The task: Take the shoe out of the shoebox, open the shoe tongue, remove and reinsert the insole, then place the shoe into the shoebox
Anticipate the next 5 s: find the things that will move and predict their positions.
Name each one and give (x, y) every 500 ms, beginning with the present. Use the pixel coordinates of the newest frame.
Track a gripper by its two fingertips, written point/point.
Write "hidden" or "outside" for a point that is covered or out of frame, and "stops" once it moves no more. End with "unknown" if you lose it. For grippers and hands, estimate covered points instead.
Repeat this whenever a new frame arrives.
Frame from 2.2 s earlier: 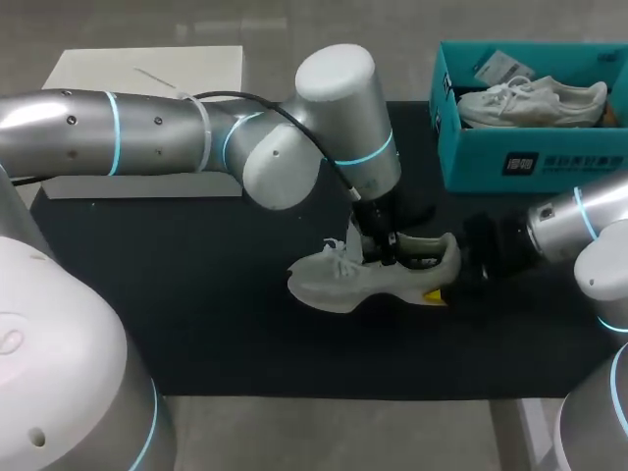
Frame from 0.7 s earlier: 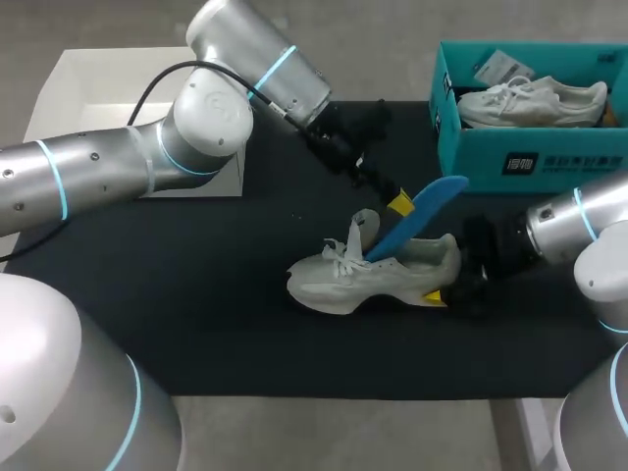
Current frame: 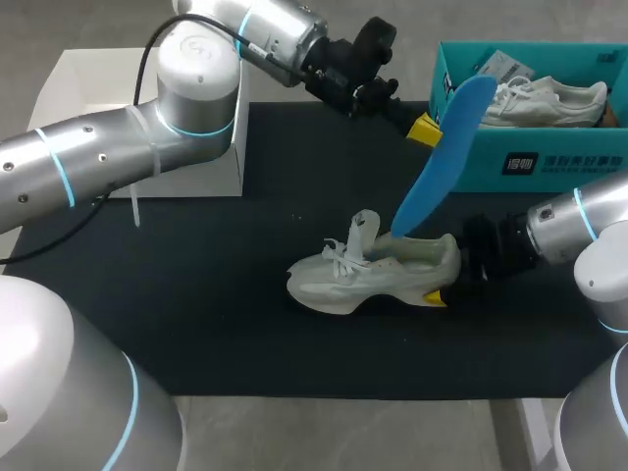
blue and black insole: (446, 158) (446, 158) (452, 143) (431, 158) (409, 173) (390, 188) (378, 198) stops
robot's left gripper: (439, 139)/(439, 139) (439, 139)/(439, 139) (442, 120)/(442, 120) (416, 110)/(416, 110) (397, 125)/(397, 125) (364, 159)/(364, 159) (354, 166)/(354, 166) stops
robot's right gripper: (426, 300)/(424, 265) (426, 300)/(424, 265) (426, 300)/(424, 265) (426, 300)/(424, 265) (426, 300)/(424, 265) (426, 300)/(424, 265) (427, 302)/(425, 265) (432, 293)/(433, 258) (436, 278)/(439, 244) (441, 275)/(444, 239) (443, 274)/(448, 238)

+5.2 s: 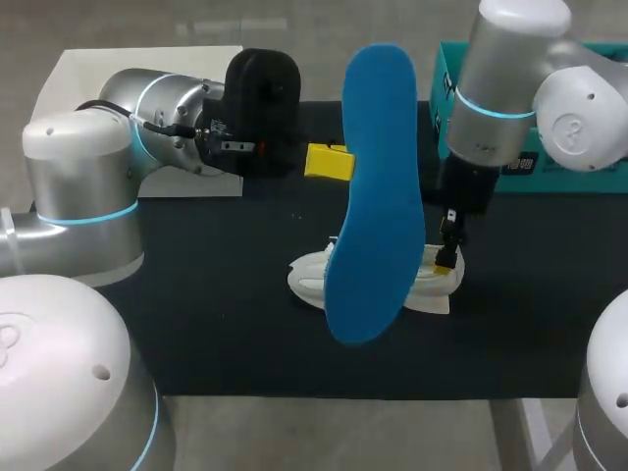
white sneaker: (376, 276) (376, 276) (376, 276) (376, 276) (376, 276) (378, 270) (377, 234) (376, 208) (374, 210) (371, 220) (367, 230)
robot's right gripper: (442, 274)/(447, 238) (443, 274)/(448, 238) (443, 263)/(450, 227) (416, 248)/(421, 212) (397, 260)/(401, 235) (400, 252)/(400, 250) (408, 219)/(409, 218) (389, 203)/(391, 202) (382, 205)/(384, 205) (375, 217)/(377, 217) (375, 232)/(377, 233)

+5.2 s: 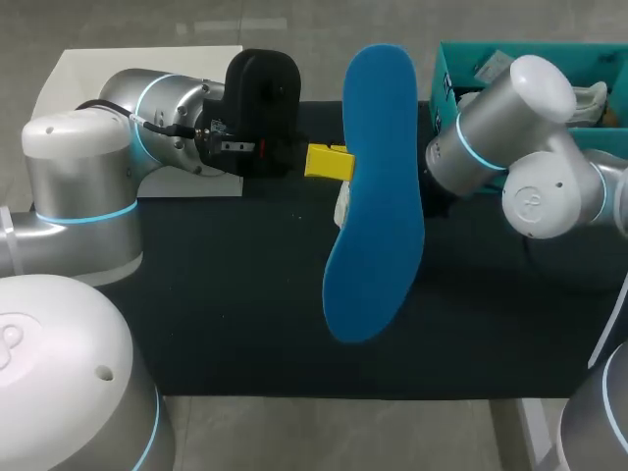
blue and black insole: (377, 197) (377, 197) (373, 195) (362, 190) (340, 187) (333, 183) (344, 180) (365, 175) (387, 158) (395, 161) (401, 163)
robot's left gripper: (353, 166)/(353, 166) (353, 166)/(353, 166) (353, 166)/(353, 166) (352, 165)/(352, 165) (304, 172)/(304, 172) (306, 182)/(306, 182) (316, 177)/(316, 177) (343, 171)/(343, 171) (364, 167)/(364, 167) (366, 168)/(366, 168) (382, 172)/(378, 175)
robot's right gripper: (372, 233)/(378, 235) (354, 191)/(388, 206) (374, 186)/(408, 205) (403, 133)/(418, 171) (448, 110)/(448, 155) (440, 109)/(441, 155) (432, 108)/(432, 155) (427, 95)/(428, 144) (415, 104)/(416, 142) (406, 114)/(407, 138) (404, 128)/(404, 131)

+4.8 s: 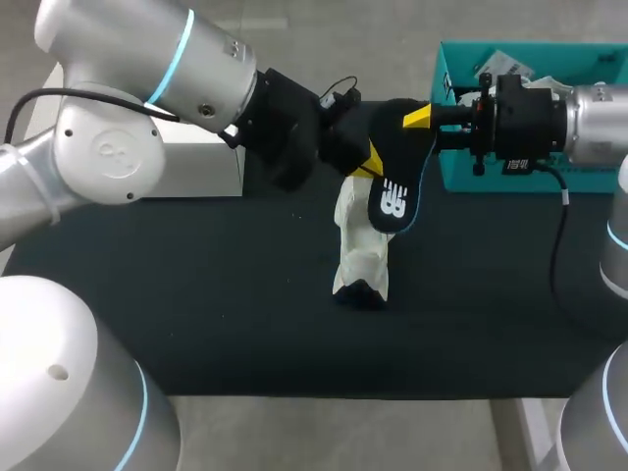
blue and black insole: (400, 163) (399, 173) (386, 184) (379, 187) (380, 186) (381, 187) (381, 187) (394, 169) (401, 148) (391, 145) (381, 149)
robot's left gripper: (380, 170)/(380, 170) (378, 164)/(354, 182) (392, 94)/(336, 114) (416, 83)/(352, 99) (404, 85)/(338, 88) (408, 83)/(341, 86) (407, 81)/(341, 88) (365, 75)/(309, 97) (351, 83)/(311, 125) (381, 89)/(360, 136) (376, 103)/(371, 120)
robot's right gripper: (404, 122)/(404, 134) (403, 134)/(403, 137) (387, 153)/(388, 156) (378, 150)/(379, 153) (383, 151)/(384, 154) (384, 151)/(384, 154) (383, 151)/(383, 154) (396, 139)/(397, 142) (411, 114)/(411, 117) (396, 107)/(396, 109) (387, 112)/(386, 115)

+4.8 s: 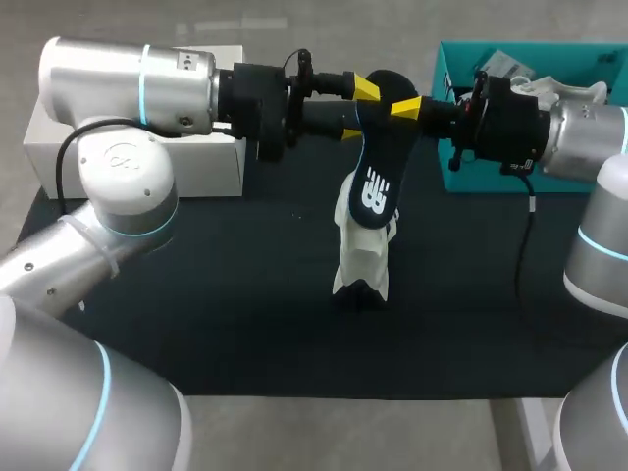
blue and black insole: (383, 149) (378, 148) (377, 147) (376, 149) (374, 149) (370, 149) (367, 154) (367, 163) (366, 169) stops
robot's left gripper: (378, 96)/(369, 125) (384, 107)/(381, 118) (383, 113)/(382, 117) (382, 111)/(379, 121) (379, 118)/(379, 120) (373, 121)/(372, 123) (373, 134)/(373, 135) (372, 138)/(371, 140) (368, 139)/(367, 141) stops
robot's right gripper: (391, 110)/(391, 113) (383, 110)/(383, 113) (383, 110)/(382, 113) (382, 110)/(382, 113) (382, 107)/(381, 114) (412, 131)/(415, 168) (437, 127)/(448, 171) (494, 161)/(517, 195) (547, 151)/(572, 188) stops

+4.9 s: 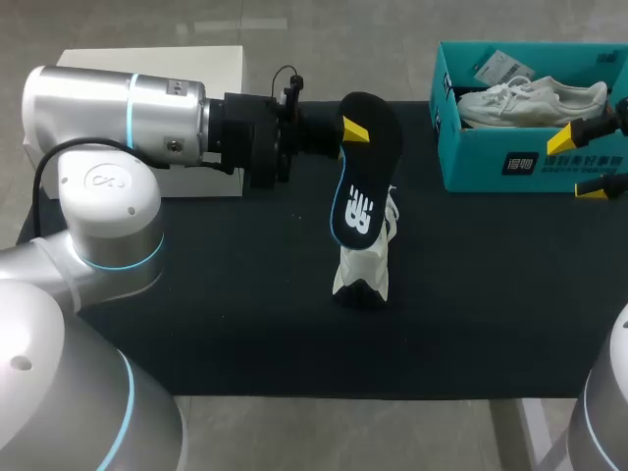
blue and black insole: (366, 171) (368, 178) (365, 193) (366, 196) (368, 204) (367, 227) (370, 239) (369, 238) (368, 235) stops
robot's left gripper: (367, 139)/(367, 141) (364, 152)/(363, 154) (358, 175)/(358, 177) (358, 177)/(358, 180) (359, 181)/(359, 183) (364, 221)/(364, 223) (371, 233)/(370, 235) (369, 235)/(368, 237) (366, 233)/(365, 235) (370, 227)/(370, 228) (367, 227)/(366, 228)

